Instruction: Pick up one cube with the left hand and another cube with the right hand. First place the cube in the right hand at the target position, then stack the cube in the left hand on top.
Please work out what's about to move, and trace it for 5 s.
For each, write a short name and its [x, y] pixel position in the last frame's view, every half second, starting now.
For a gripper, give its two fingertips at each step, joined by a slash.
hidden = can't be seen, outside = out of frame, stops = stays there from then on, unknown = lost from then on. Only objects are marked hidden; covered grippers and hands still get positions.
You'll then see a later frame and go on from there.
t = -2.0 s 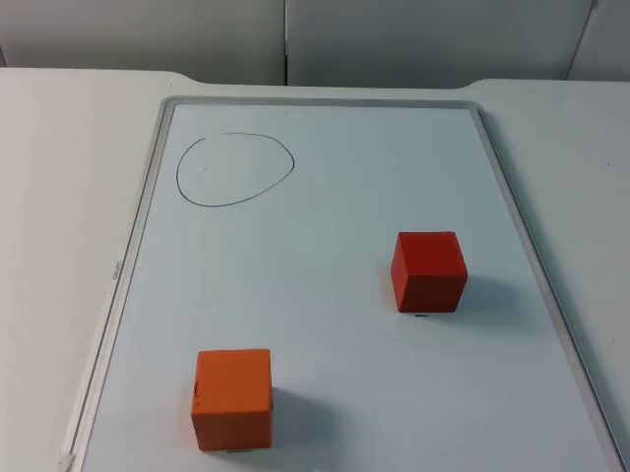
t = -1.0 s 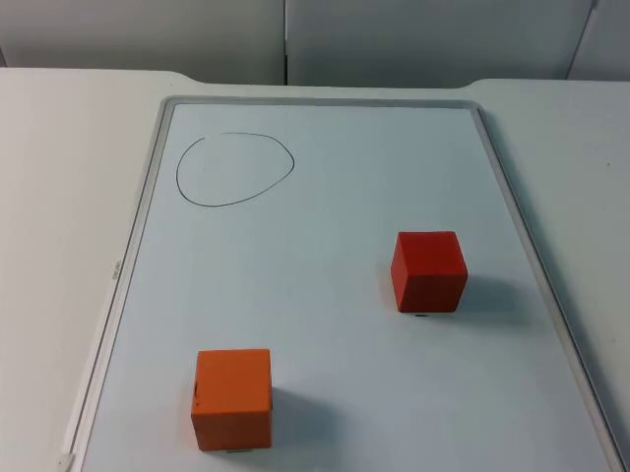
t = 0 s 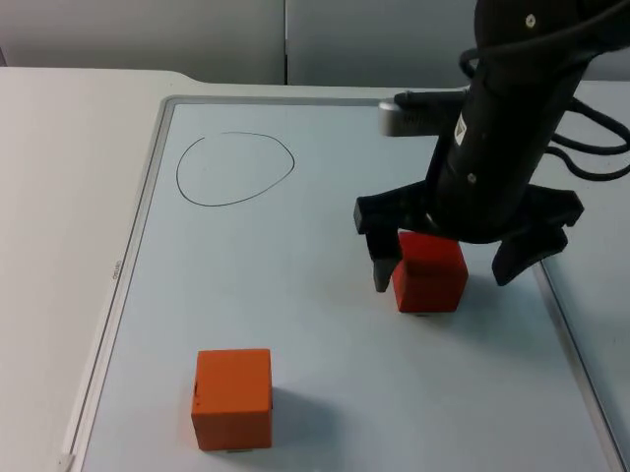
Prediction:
red cube: [429, 271] [435, 271] [475, 65] hidden hidden hidden hidden hidden hidden hidden hidden
orange cube: [232, 399] [232, 399] [232, 399] [232, 399] [232, 399] [232, 399] [232, 399] [232, 399] [232, 399] [232, 399] [228, 378]
left gripper: outside outside outside outside outside outside outside [80, 298]/[222, 317] [136, 348]/[278, 367] [156, 377]/[298, 392] [169, 377]/[308, 392]
right gripper: [381, 291]/[501, 284] [401, 281]/[472, 274] [436, 86]/[510, 61] outside outside outside outside outside outside outside outside

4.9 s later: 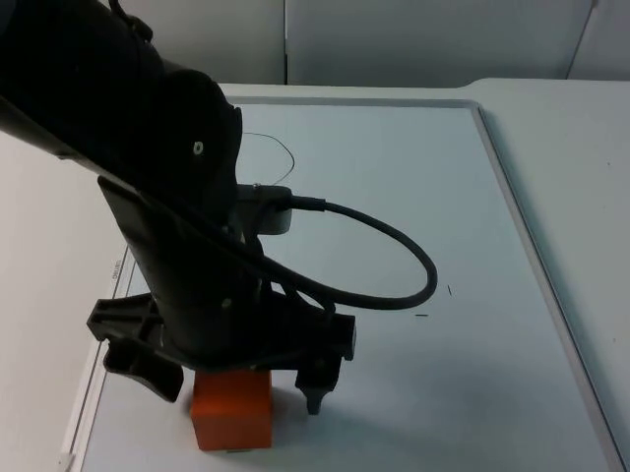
red cube: hidden hidden hidden [514, 2] [356, 47] [286, 104] [248, 160] [239, 157] stops
orange cube: [232, 399] [210, 293] [187, 186] [114, 127] [96, 118] [95, 121] [94, 126] [94, 128] [94, 128] [93, 127] [90, 112]
left gripper: [172, 400]/[314, 413] [154, 285]/[284, 307] [136, 170]/[254, 201] [54, 112]/[181, 140] [34, 103]/[164, 131] [34, 106]/[163, 134] [33, 110]/[162, 138] [34, 112]/[164, 140] [34, 112]/[164, 140] [33, 111]/[162, 139] [32, 97]/[159, 124]
right gripper: outside outside outside outside [291, 78]/[340, 51] [263, 122]/[308, 95] [228, 177]/[267, 151] [219, 174]/[259, 148] [217, 172]/[257, 147] [216, 182]/[262, 149] outside

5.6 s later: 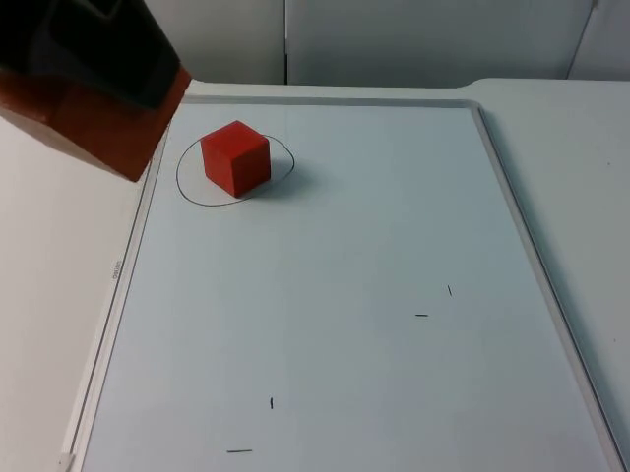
orange cube: [87, 93] [252, 125] [274, 96] [245, 110] [227, 117] [220, 114] [223, 124] [229, 117] stops
left gripper: [30, 81]/[155, 107] [230, 113]/[306, 142] [259, 85]/[314, 109] [232, 97]/[277, 120] [215, 106]/[256, 130] [208, 105]/[248, 129] [211, 116]/[250, 141] [199, 99]/[270, 142] outside outside outside

